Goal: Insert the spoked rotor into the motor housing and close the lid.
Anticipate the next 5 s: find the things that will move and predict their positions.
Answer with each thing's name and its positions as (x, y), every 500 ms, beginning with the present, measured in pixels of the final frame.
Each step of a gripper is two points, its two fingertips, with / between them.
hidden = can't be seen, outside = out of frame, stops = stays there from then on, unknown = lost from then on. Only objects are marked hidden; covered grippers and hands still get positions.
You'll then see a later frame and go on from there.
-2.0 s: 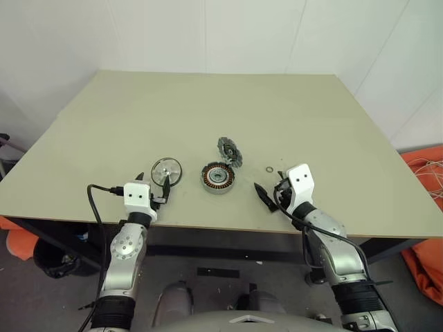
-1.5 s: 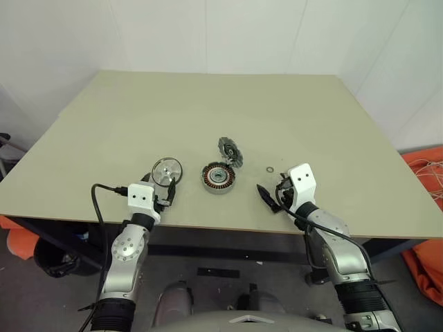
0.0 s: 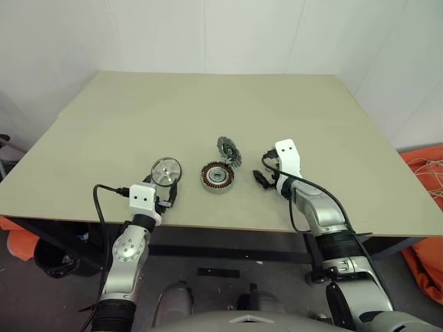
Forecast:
right gripper: (253, 170)/(276, 164) (260, 167)/(269, 166) (253, 170)/(258, 167) (237, 182)/(242, 176) (219, 168)/(223, 164) (210, 170)/(214, 166) (209, 172)/(213, 169) (211, 173)/(215, 170) (213, 174)/(217, 171) (210, 175)/(215, 171) (209, 176)/(213, 172)

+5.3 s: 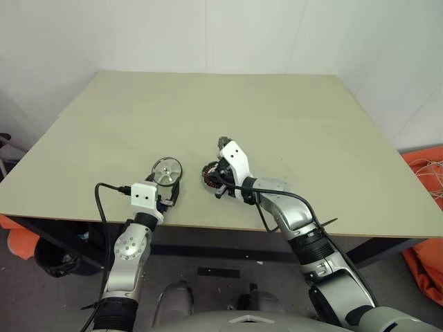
left gripper: (154, 173)/(179, 179) (154, 173)/(179, 180) (154, 174)/(179, 181) (154, 175)/(179, 182) (154, 174)/(179, 181) (154, 174)/(179, 181) (154, 174)/(179, 181) (154, 174)/(179, 181) (153, 178)/(176, 184) (152, 183)/(174, 187) (153, 189)/(174, 191)
right gripper: (208, 176)/(212, 173) (210, 174)/(214, 171) (212, 173)/(216, 170) (210, 173)/(215, 169) (206, 171)/(211, 167) (208, 166)/(212, 163) (214, 163)/(218, 160) (213, 173)/(217, 170) (217, 169)/(221, 166) (221, 165)/(225, 162) (221, 167)/(223, 164)

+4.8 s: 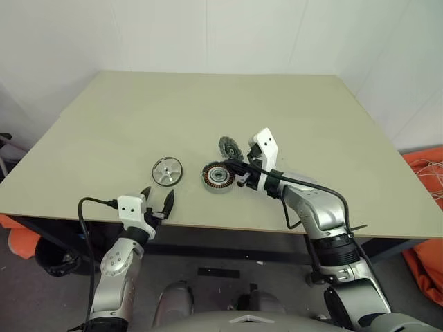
spoked rotor: (167, 172) (167, 172) (167, 172) (167, 172) (168, 170) (169, 169) (172, 168) (175, 167) (181, 166) (199, 164) (213, 165)
left gripper: (151, 186)/(173, 189) (153, 188)/(172, 186) (153, 181)/(167, 172) (156, 176)/(165, 165) (159, 173)/(166, 162) (162, 170)/(167, 160) (165, 169)/(170, 159) (170, 169)/(174, 162) (177, 171)/(180, 165) (195, 170)/(197, 165) (208, 171)/(211, 165)
right gripper: (224, 163)/(227, 160) (222, 170)/(224, 168) (226, 172)/(228, 170) (227, 171)/(229, 169) (227, 170)/(230, 168) (228, 169)/(230, 167) (228, 168)/(230, 166) (228, 168)/(230, 166) (228, 168)/(230, 166) (231, 171)/(232, 169) (243, 183)/(244, 181)

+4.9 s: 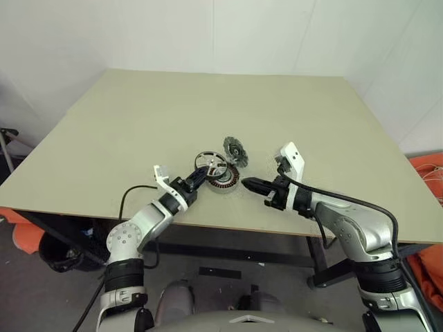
spoked rotor: (211, 165) (217, 168) (221, 171) (224, 172) stops
left gripper: (206, 171)/(208, 166) (212, 172)/(214, 167) (216, 174)/(218, 169) (219, 176)/(221, 168) (220, 176)/(225, 160) (211, 174)/(214, 160) (199, 162)/(203, 154) (207, 158)/(209, 154) (218, 159)/(220, 156) (220, 164)/(222, 162) (214, 171)/(215, 168)

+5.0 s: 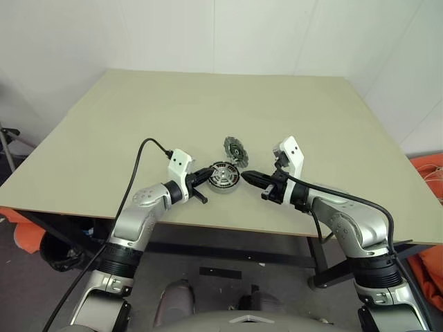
left gripper: (214, 171)/(215, 168) (191, 143)/(192, 140) (182, 147)/(183, 146) stops
right gripper: (241, 174)/(242, 173) (233, 174)/(235, 172) (214, 170)/(216, 168) (215, 177)/(217, 175) (212, 181)/(215, 177) (213, 207)/(220, 182) (225, 206)/(228, 180) (226, 201)/(229, 174) (225, 193)/(230, 170) stops

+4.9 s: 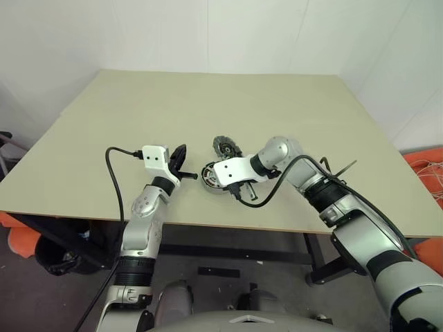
spoked rotor: (217, 175) (221, 179) (223, 183) (217, 177) (214, 174) stops
motor housing with copper coils: (217, 178) (221, 182) (223, 186) (217, 180) (214, 177) stops
gray motor lid: (228, 149) (231, 154) (238, 158) (234, 156) (231, 156) (234, 156) (235, 156) (235, 156) (236, 156) (235, 156) (226, 158)
left gripper: (184, 145)/(186, 144) (185, 145)/(186, 144) (187, 146)/(188, 144) (187, 148)/(188, 146) (187, 148)/(188, 147) (186, 149)/(188, 148) (185, 150)/(186, 149) (183, 151)/(184, 149) (179, 164)/(181, 162) (188, 171)/(189, 169) (191, 175)/(193, 173)
right gripper: (224, 189)/(230, 169) (227, 193)/(232, 173) (226, 198)/(231, 176) (210, 189)/(222, 171) (198, 182)/(217, 166) (206, 170)/(225, 155) (224, 152)/(242, 141) (242, 135)/(259, 128) (245, 163)/(254, 159) (241, 161)/(246, 157) (223, 155)/(228, 152)

